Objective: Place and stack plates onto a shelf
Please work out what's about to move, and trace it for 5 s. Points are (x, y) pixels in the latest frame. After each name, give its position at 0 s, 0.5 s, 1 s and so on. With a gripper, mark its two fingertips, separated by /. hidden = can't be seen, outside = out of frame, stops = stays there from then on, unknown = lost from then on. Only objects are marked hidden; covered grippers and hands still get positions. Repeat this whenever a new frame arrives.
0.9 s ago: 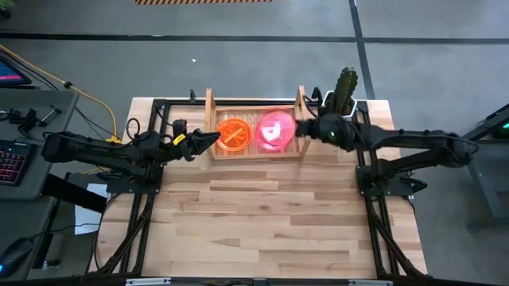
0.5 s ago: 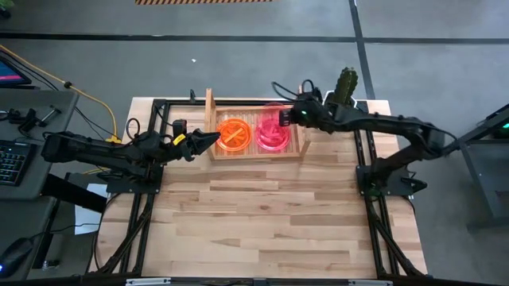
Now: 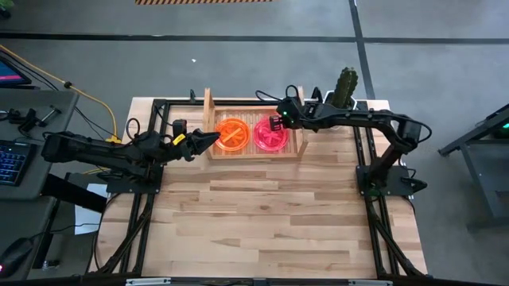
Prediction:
translucent pink plate: (271, 133) (270, 133) (286, 133) (292, 132) (292, 132) (286, 132) stops
translucent pink plate: (270, 134) (270, 134) (286, 134) (292, 133) (292, 133) (286, 133) stops
translucent orange plates: (232, 134) (232, 132) (247, 132) (254, 132) (254, 132) (249, 133) stops
wooden slatted shelf: (255, 130) (254, 128) (266, 128) (272, 129) (272, 129) (265, 129) (260, 130) stops
robot's left gripper: (221, 134)/(220, 136) (221, 134)/(220, 136) (221, 133)/(220, 136) (220, 132)/(218, 135) (215, 119)/(214, 121) (215, 120)/(215, 122) (212, 121)/(210, 124) (217, 142)/(217, 143) (201, 151)/(201, 151) (195, 161)/(195, 161) (197, 162)/(196, 162)
robot's right gripper: (284, 120)/(284, 120) (280, 120)/(283, 119) (287, 112)/(291, 111) (304, 114)/(307, 113) (333, 110)/(333, 110) (318, 112)/(318, 112) (320, 112)/(320, 112) (312, 133)/(312, 133) (306, 143)/(306, 143) (306, 144)/(306, 144) (316, 159)/(316, 159)

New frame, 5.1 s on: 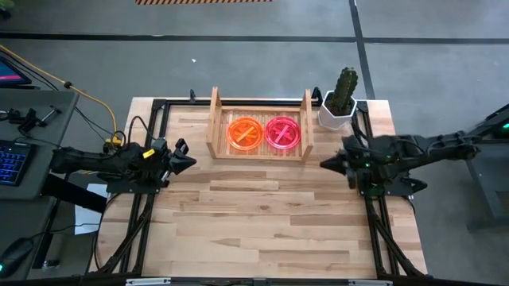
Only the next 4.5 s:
robot's right gripper: (320, 164)/(320, 164) (326, 166)/(326, 166) (321, 178)/(321, 178) (319, 175)/(319, 175) stops

